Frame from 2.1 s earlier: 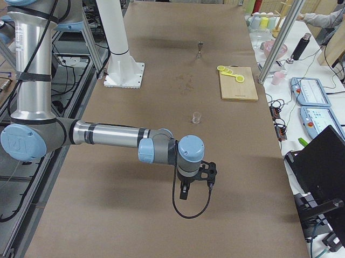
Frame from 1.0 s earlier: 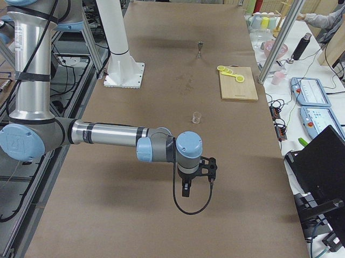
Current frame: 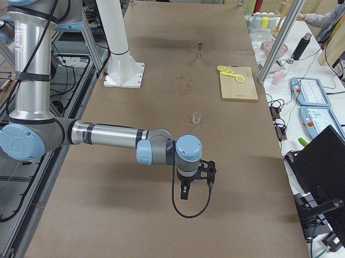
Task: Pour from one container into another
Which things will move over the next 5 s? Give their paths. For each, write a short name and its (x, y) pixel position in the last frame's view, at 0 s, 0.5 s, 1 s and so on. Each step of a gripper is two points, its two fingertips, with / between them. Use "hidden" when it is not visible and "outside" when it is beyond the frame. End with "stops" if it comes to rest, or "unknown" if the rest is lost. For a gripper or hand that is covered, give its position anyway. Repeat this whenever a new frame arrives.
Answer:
robot's left gripper: outside outside outside outside outside (194, 2)/(197, 6) (190, 13)/(192, 17) (184, 22)/(185, 26) (186, 28)/(186, 33) (193, 31)/(193, 38) (193, 39)/(193, 46)
robot's right gripper: (188, 175)/(186, 195) (191, 169)/(191, 188) (194, 154)/(199, 172) (199, 141)/(208, 156) (202, 128)/(213, 140) (196, 121)/(208, 131) (176, 121)/(190, 128) (168, 117)/(182, 122) (167, 120)/(181, 126) (182, 124)/(196, 128) (190, 123)/(205, 127)

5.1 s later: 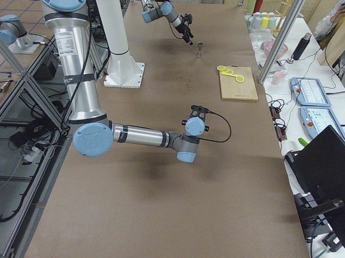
robot's left gripper: (193, 41)/(193, 47) (193, 43)/(194, 49) (190, 44)/(191, 49) (193, 41)/(195, 46) (194, 43)/(196, 48) (194, 45)/(196, 50) (195, 45)/(196, 51) (196, 45)/(198, 51) (199, 44)/(201, 50) stops
robot's right gripper: (192, 123)/(206, 127) (193, 123)/(207, 126) (195, 123)/(209, 126) (196, 122)/(210, 123) (191, 121)/(205, 123) (192, 122)/(206, 123) (193, 121)/(207, 122) (193, 120)/(206, 121) (192, 120)/(205, 121) stops

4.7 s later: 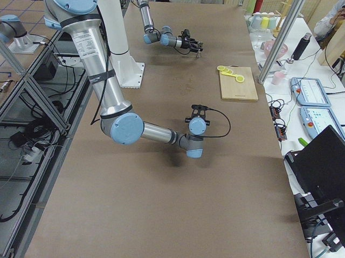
metal jigger: (199, 50) (199, 50) (199, 50) (199, 50) (199, 50) (199, 50) (199, 50) (200, 48) (201, 46) (203, 42) (205, 41)
robot's left gripper: (200, 43)/(203, 49) (201, 45)/(203, 51) (199, 47)/(201, 53) (199, 48)/(201, 52) (200, 47)/(202, 51) (201, 47)/(202, 51) (202, 47)/(203, 50) (202, 47)/(203, 50) (203, 47)/(204, 49) (206, 42)/(207, 43) (209, 37)/(210, 38)
robot's right gripper: (192, 119)/(204, 121) (193, 119)/(203, 120) (194, 119)/(201, 120) (196, 114)/(203, 116) (200, 108)/(208, 110) (206, 98)/(214, 100) (209, 94)/(217, 96) (210, 95)/(218, 97) (211, 96)/(219, 98) (210, 92)/(218, 94) (211, 91)/(219, 93)

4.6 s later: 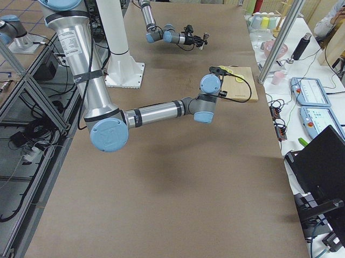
small clear glass cup: hidden hidden hidden hidden hidden (207, 78) (199, 72) (191, 67) (185, 66) (182, 65) (183, 64)
metal jigger: (204, 41) (205, 41) (206, 41) (204, 44) (198, 51) (192, 57) hidden hidden hidden hidden hidden
robot's left gripper: (206, 41)/(207, 42) (209, 37)/(210, 38) (209, 38)/(210, 40) (207, 44)/(207, 46) (203, 52)/(202, 54) (198, 59)/(196, 60) (194, 63)/(192, 65) (192, 63)/(190, 64) (191, 63)/(189, 64) (189, 64)/(187, 66) (186, 66)/(184, 67)
robot's right gripper: (210, 92)/(218, 94) (211, 91)/(219, 93) (211, 92)/(219, 94) (209, 91)/(217, 93) (206, 87)/(214, 89) (203, 79)/(211, 80) (196, 72)/(204, 73) (188, 70)/(196, 71) (180, 71)/(188, 71) (179, 68)/(187, 68) (180, 68)/(188, 67)

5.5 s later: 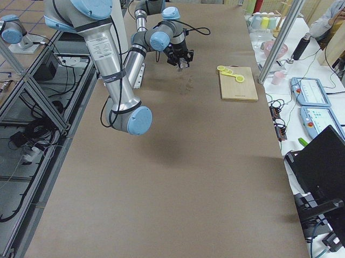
small clear glass cup: (183, 63) (182, 62) (181, 62) (180, 61) (180, 60) (181, 59) (182, 57) stops
robot's right gripper: (181, 67)/(188, 67) (181, 66)/(188, 65) (179, 67)/(187, 66) (177, 65)/(185, 64) (176, 66)/(184, 65) (178, 64)/(186, 63) stops

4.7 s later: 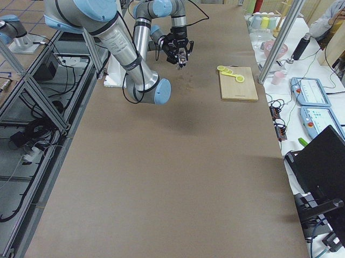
small clear glass cup: (183, 56) (183, 55) (184, 55) (184, 54) (184, 54) (185, 54) (185, 54) (186, 55) (188, 58) (195, 69) (203, 79)
metal jigger: (180, 63) (180, 63) (180, 62) (180, 62) (180, 62) (180, 62) (181, 62) (181, 61) (184, 58) (195, 48) (206, 37)
robot's left gripper: (185, 65)/(183, 66) (185, 64)/(183, 65) (185, 64)/(183, 65) (185, 64)/(183, 65) (185, 64)/(183, 65) (185, 64)/(183, 65) (186, 64)/(183, 65) (186, 63)/(183, 65) (186, 63)/(184, 64) (190, 59)/(188, 60) (209, 40)/(207, 42)
robot's right gripper: (179, 63)/(187, 61) (179, 63)/(187, 62) (181, 60)/(188, 59) (181, 59)/(189, 58) (181, 59)/(189, 58) (181, 59)/(189, 58) (181, 58)/(189, 56) (179, 59)/(187, 58) (183, 62)/(192, 62) (190, 72)/(198, 72) (199, 82)/(207, 82)

